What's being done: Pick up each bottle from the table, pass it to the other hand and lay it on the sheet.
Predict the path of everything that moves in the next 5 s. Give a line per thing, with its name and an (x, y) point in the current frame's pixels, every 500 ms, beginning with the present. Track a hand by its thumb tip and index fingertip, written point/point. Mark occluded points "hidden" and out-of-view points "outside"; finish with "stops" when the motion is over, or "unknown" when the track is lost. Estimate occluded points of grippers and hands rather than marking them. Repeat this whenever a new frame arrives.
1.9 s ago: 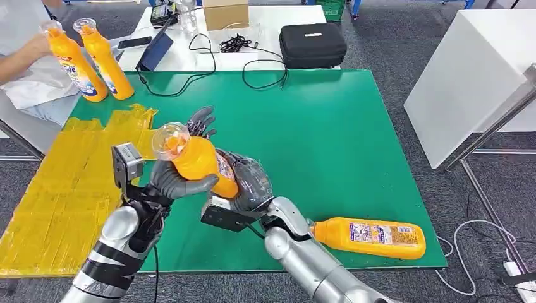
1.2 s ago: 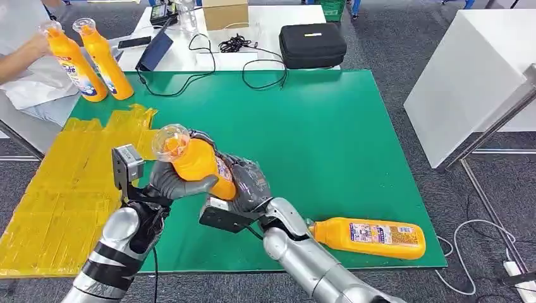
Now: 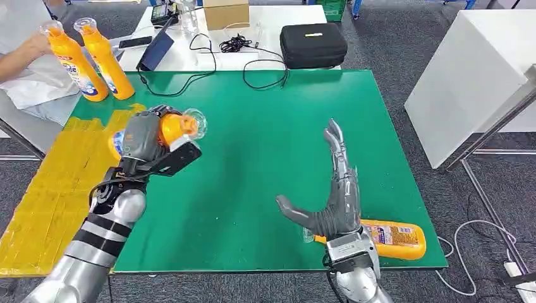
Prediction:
orange detergent bottle: (154, 134) (141, 164) (122, 181) (120, 178) (120, 180) (121, 179) (121, 179) (121, 179) (118, 181) (116, 183) (114, 184)
orange detergent bottle: (368, 237) (368, 237) (368, 237) (368, 237) (368, 237) (368, 237) (368, 237) (368, 237) (361, 233) (358, 239) (355, 224)
left robot hand: (170, 151)/(176, 110) (166, 174)/(170, 145) (155, 186)/(153, 158) (172, 179)/(155, 143) (183, 190)/(158, 154) (184, 218)/(157, 184) (188, 218)/(161, 183) (193, 218)/(165, 181) (199, 215)/(173, 175) (203, 211)/(178, 173) (206, 214)/(181, 176)
right robot hand: (278, 198)/(331, 120) (323, 187)/(389, 120) (317, 198)/(363, 130) (301, 224)/(322, 161) (321, 247)/(332, 197) (369, 260)/(384, 228) (374, 260)/(388, 222) (365, 255)/(381, 218) (354, 250)/(370, 214) (351, 251)/(368, 221) (349, 240)/(370, 209)
human hand on the left: (55, 33)/(64, 38) (54, 33)/(63, 37) (55, 33)/(64, 37) (55, 32)/(64, 36) (55, 31)/(64, 35) (54, 27)/(65, 29) (57, 9)/(68, 11) (54, 15)/(68, 16) (70, 74)/(82, 80) (70, 86)/(81, 92) (55, 94)/(67, 102)
human hand on the right: outside outside outside outside outside (52, 23)/(61, 24) (52, 18)/(63, 18) (60, 13)/(73, 16) (59, 32)/(71, 31) (59, 41)/(73, 43) (57, 43)/(70, 45)

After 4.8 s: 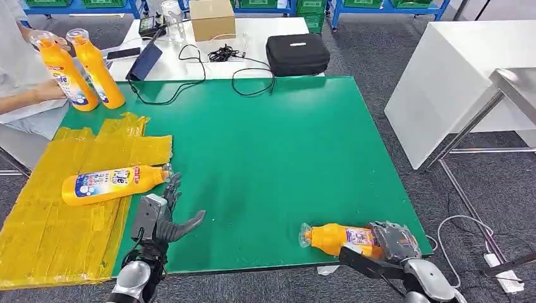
orange detergent bottle: (115, 184) (114, 183) (113, 182) (113, 182) (83, 139) (59, 96) (56, 82) stops
orange detergent bottle: (357, 241) (351, 199) (347, 170) (314, 154) (254, 161) (219, 168) (211, 168) (209, 166) (208, 164) (182, 169) (156, 174)
left robot hand: (204, 211)/(179, 173) (208, 218)/(183, 179) (217, 220)/(197, 175) (228, 205)/(212, 154) (236, 193)/(222, 135) (236, 187)/(222, 127) (232, 182)/(217, 126) (231, 178)/(216, 131) (229, 174)/(216, 135) (201, 178)/(195, 144) (174, 183)/(173, 149)
right robot hand: (354, 254)/(370, 224) (342, 220)/(370, 187) (331, 189)/(370, 163) (298, 175)/(338, 152) (254, 186)/(276, 155) (229, 195)/(242, 161) (219, 198)/(234, 160) (214, 201)/(231, 157) (210, 205)/(227, 153) (230, 209)/(253, 151) (253, 212)/(280, 149)
human hand on the left: (67, 82)/(79, 88) (37, 113)/(50, 123) (23, 133)/(37, 143) (63, 154)/(64, 169) (76, 138)/(82, 152) (61, 111)/(77, 125) (54, 95)/(68, 110) (47, 76)/(59, 87) (40, 58)/(50, 64) (36, 51)/(46, 56) (36, 51)/(45, 56)
human hand on the right: (57, 44)/(70, 46) (57, 42)/(70, 44) (56, 42)/(69, 44) (54, 41)/(66, 43) (51, 39)/(64, 41) (52, 33)/(65, 34) (52, 29)/(66, 29) (52, 29)/(65, 31) (51, 29)/(65, 32) outside outside

